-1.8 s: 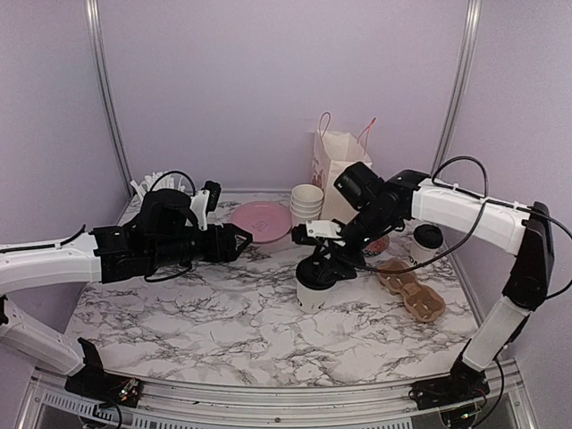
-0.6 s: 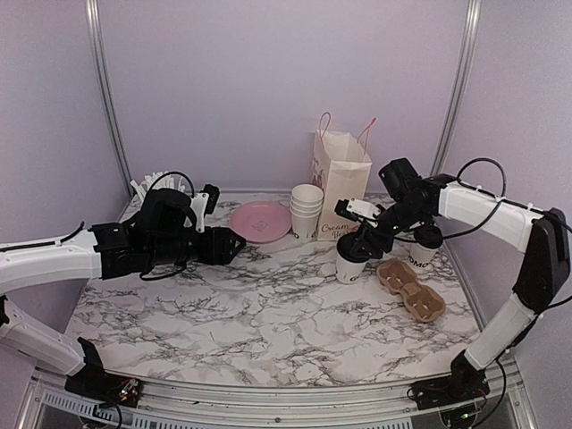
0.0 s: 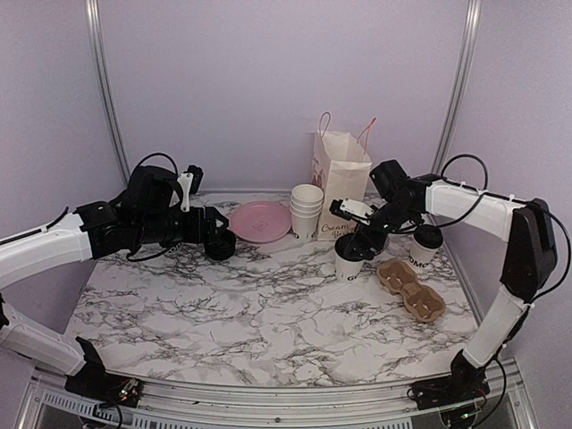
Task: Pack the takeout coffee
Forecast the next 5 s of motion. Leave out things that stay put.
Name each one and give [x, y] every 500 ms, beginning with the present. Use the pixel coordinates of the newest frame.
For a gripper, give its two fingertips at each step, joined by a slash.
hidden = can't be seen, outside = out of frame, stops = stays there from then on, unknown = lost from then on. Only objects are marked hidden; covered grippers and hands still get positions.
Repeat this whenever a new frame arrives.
paper bag with orange handles: [340, 185] [340, 185] [340, 185] [343, 175] [351, 127] [313, 203] [273, 284] [270, 284] [270, 283] [271, 281] [268, 265]
robot's left gripper: [202, 222]/[227, 223] [204, 221]/[228, 222] [203, 228]/[226, 229] [202, 231]/[225, 231] [199, 227]/[223, 228] [124, 141]/[153, 141] [194, 182]/[214, 194] [222, 197]/[239, 214] [246, 216]/[250, 222] [251, 224]/[251, 224] [241, 218]/[242, 218]
robot's right gripper: [346, 255]/[357, 232] [369, 174]/[383, 164] [360, 148]/[372, 145] [363, 145]/[364, 145] [378, 92]/[378, 92] [311, 166]/[311, 166] [283, 236]/[281, 226] [306, 223]/[302, 194] [380, 235]/[383, 214] [402, 248]/[409, 235] [413, 284]/[423, 273]

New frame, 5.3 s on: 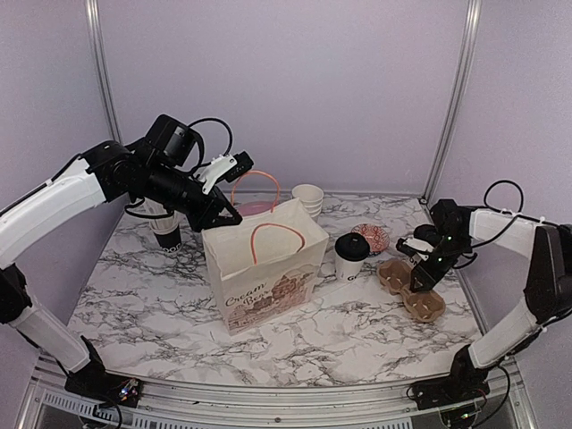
paper bag with orange handles: [265, 265] [265, 269] [264, 269] [263, 270] [262, 270] [263, 271] [266, 270] [265, 262] [272, 268] [299, 289] [301, 294]
brown cardboard cup carrier: [410, 290] [406, 288] [406, 288] [406, 288] [406, 288] [407, 284] [409, 276] [406, 235] [366, 166] [293, 216] [297, 244]
robot's left gripper: [239, 221]/[240, 221] [239, 224]/[239, 224] [239, 224]/[239, 224] [239, 225]/[239, 225] [239, 227]/[239, 227] [239, 227]/[239, 227] [239, 227]/[239, 227] [244, 217]/[244, 217] [259, 226]/[260, 226] [273, 232]/[273, 232] [279, 244]/[280, 244]
robot's right gripper: [412, 289]/[423, 279] [405, 286]/[414, 278] [398, 280]/[408, 270] [398, 285]/[406, 277] [399, 285]/[406, 278] [399, 288]/[406, 281] [401, 286]/[406, 281] [404, 234]/[409, 228] [374, 165]/[372, 155] [308, 225]/[299, 210] [299, 263]/[292, 250]

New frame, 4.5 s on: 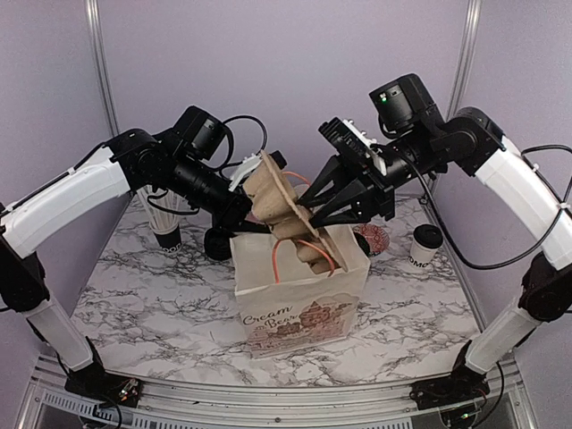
paper bag with orange handles: [299, 289] [300, 293] [301, 297] [303, 297] [307, 294] [305, 294] [304, 295] [304, 294] [308, 307] [312, 349] [313, 364]
brown cardboard cup carrier: [292, 214] [296, 242] [299, 264] [302, 273] [301, 284] [301, 315] hidden hidden hidden [302, 340] [303, 349]
robot's left gripper: [272, 230]/[272, 230] [279, 244]/[279, 244] [271, 232]/[280, 249] [224, 179]/[251, 203] [202, 174]/[233, 194] [200, 180]/[231, 200] [213, 187]/[238, 209] [251, 210]/[269, 234] [290, 207]/[291, 207] [308, 287]/[308, 287] [323, 327]/[323, 327]
robot's right gripper: [310, 221]/[301, 206] [299, 262]/[292, 249] [303, 268]/[297, 256] [305, 275]/[301, 263] [305, 286]/[301, 274] [307, 309]/[302, 295] [309, 295]/[300, 270] [330, 242]/[321, 214] [389, 211]/[387, 183] [384, 207]/[388, 185] [380, 220]/[386, 196]

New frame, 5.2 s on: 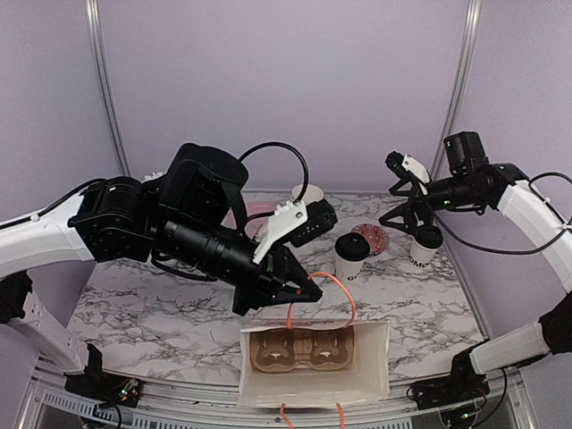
white coffee cup with black lid: [350, 257] [350, 257] [350, 257] [350, 257] [350, 257] [350, 257] [350, 257] [353, 241] [364, 180] [354, 192] [327, 227]
paper bag with orange handles: [314, 363] [300, 300] [301, 300] [301, 300] [301, 300] [301, 300] [301, 300] [301, 300] [301, 300] [296, 296] [285, 287]
robot's left gripper: [319, 293]/[319, 294] [279, 223]/[283, 228] [255, 199]/[276, 226] [247, 196]/[269, 224] [247, 197]/[269, 224] [247, 201]/[268, 228] [246, 204]/[268, 232] [250, 204]/[271, 232] [283, 222]/[290, 232] [282, 220]/[282, 220] [273, 210]/[273, 210]
robot's right gripper: [381, 221]/[391, 193] [372, 227]/[381, 209] [351, 242]/[360, 221] [352, 248]/[360, 229] [349, 254]/[355, 236] [347, 257]/[353, 238] [347, 262]/[352, 243] [353, 238]/[359, 218] [382, 183]/[386, 157] [391, 201]/[383, 167] [355, 230]/[346, 195]

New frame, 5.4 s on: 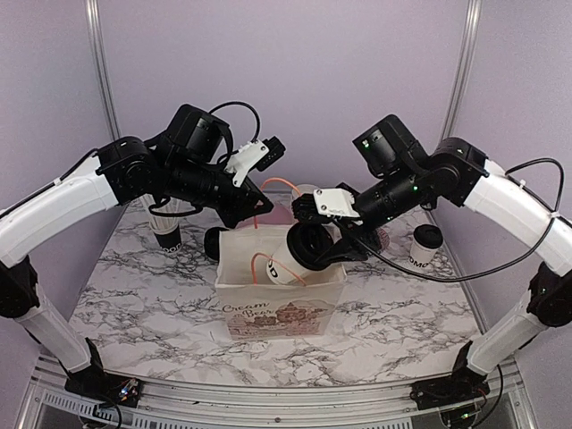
white coffee cup with black lid: [299, 255] [289, 262] [292, 278] [296, 286] [299, 295] [301, 302] [294, 304] [290, 306] [288, 308] stops
paper bag with orange handles: [280, 282] [272, 269] [266, 280] [274, 293] [281, 306] [288, 317] stops
brown cardboard cup carrier: hidden [263, 284] [263, 292] [267, 299] [271, 307] [274, 312] stops
robot's left gripper: [270, 207]/[270, 208] [264, 201]/[264, 201] [240, 179]/[259, 199] [218, 191]/[245, 210] [229, 228]/[253, 245] [243, 251]/[265, 266] [247, 259]/[268, 274] [250, 262]/[270, 276] [252, 263]/[271, 276] [250, 262]/[270, 275] [248, 260]/[267, 272]
robot's right gripper: [317, 261]/[309, 227] [305, 266]/[294, 231] [308, 288]/[291, 254] [331, 320]/[312, 287] [327, 318]/[311, 286] [323, 316]/[310, 285] [313, 311]/[301, 281] [311, 311]/[300, 282] [307, 310]/[296, 281] [302, 309]/[291, 279] [301, 312]/[289, 282]

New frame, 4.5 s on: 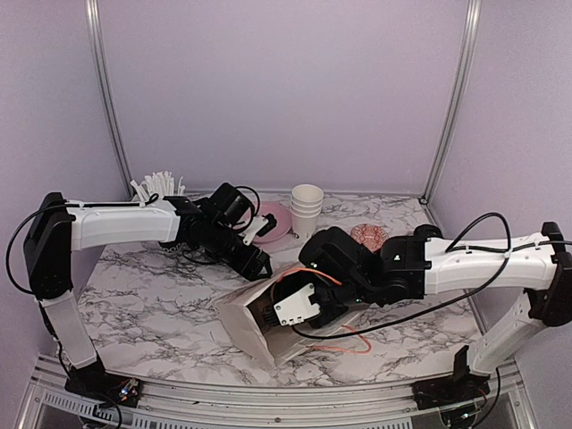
white coffee cup with black lid: [284, 305] [284, 307] [284, 304] [284, 315] [286, 322] [288, 319] [290, 315] [298, 311] hidden hidden hidden
paper bag with orange handles: [287, 313] [286, 313] [278, 304] [274, 306] [274, 314] [276, 308] [277, 302] [286, 291] [283, 286] stops
brown cardboard cup carrier: [273, 311] [273, 311] [271, 312] [271, 322] [273, 339] hidden hidden hidden hidden hidden hidden
robot's left gripper: [250, 262]/[269, 275] [247, 260]/[267, 272] [220, 230]/[242, 241] [206, 222]/[228, 233] [206, 222]/[228, 234] [209, 208]/[230, 219] [208, 200]/[229, 213] [213, 194]/[228, 207] [226, 188]/[240, 205] [231, 192]/[246, 210] [229, 196]/[245, 214]
robot's right gripper: [302, 309]/[291, 279] [300, 311]/[288, 282] [292, 307]/[279, 277] [290, 313]/[275, 286] [301, 319]/[288, 295] [299, 323]/[288, 297] [295, 314]/[281, 282] [294, 297]/[277, 257] [304, 231]/[287, 186] [395, 195]/[407, 173] [416, 225]/[435, 209]

